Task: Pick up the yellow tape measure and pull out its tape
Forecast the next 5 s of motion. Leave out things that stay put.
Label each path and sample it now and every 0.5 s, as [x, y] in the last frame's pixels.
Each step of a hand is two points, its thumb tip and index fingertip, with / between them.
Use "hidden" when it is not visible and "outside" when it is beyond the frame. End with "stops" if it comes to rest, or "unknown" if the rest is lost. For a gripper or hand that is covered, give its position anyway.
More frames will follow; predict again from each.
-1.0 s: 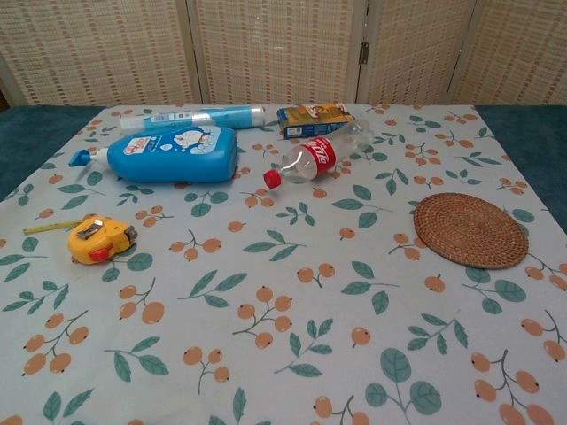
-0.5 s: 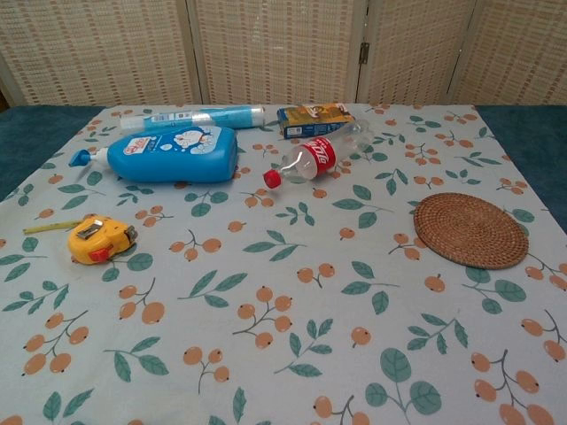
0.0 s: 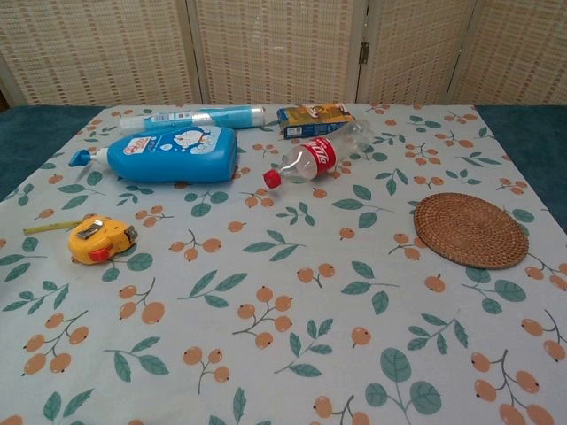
yellow tape measure: [99, 239] [99, 239] [99, 239] [99, 239] [99, 239] [113, 220] [180, 182] [242, 173] [284, 169] [293, 173] [293, 178]
left robot hand: outside [48, 215]/[108, 146] [64, 249]/[125, 191] [69, 261]/[121, 215] [78, 261]/[121, 225] [97, 243]/[132, 200] [163, 211]/[195, 155] [225, 205]/[257, 144] [268, 202]/[298, 139] [277, 206]/[309, 143] [276, 210]/[308, 149]
right robot hand: outside outside outside outside outside outside [526, 150]/[481, 80] [415, 164]/[383, 113] [351, 179]/[328, 137] [343, 184]/[322, 143] [341, 192]/[322, 151]

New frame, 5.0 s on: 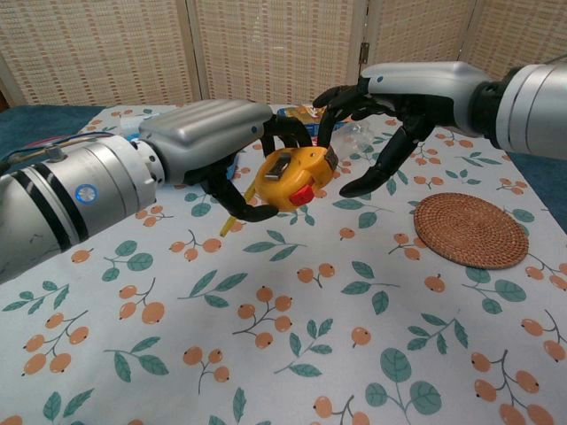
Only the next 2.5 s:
yellow tape measure: [293, 178] [291, 178] [288, 182] [273, 181] [258, 166] [297, 148]
left robot hand: [276, 210]/[308, 149] [274, 209]/[305, 149] [272, 213]/[301, 154] [248, 213]/[276, 158] [181, 210]/[208, 161] [142, 210]/[169, 163]
right robot hand: [341, 192]/[322, 151] [348, 196]/[345, 165] [340, 176]/[348, 165] [354, 165]/[364, 157] [439, 132]/[448, 122] [545, 97]/[558, 81]

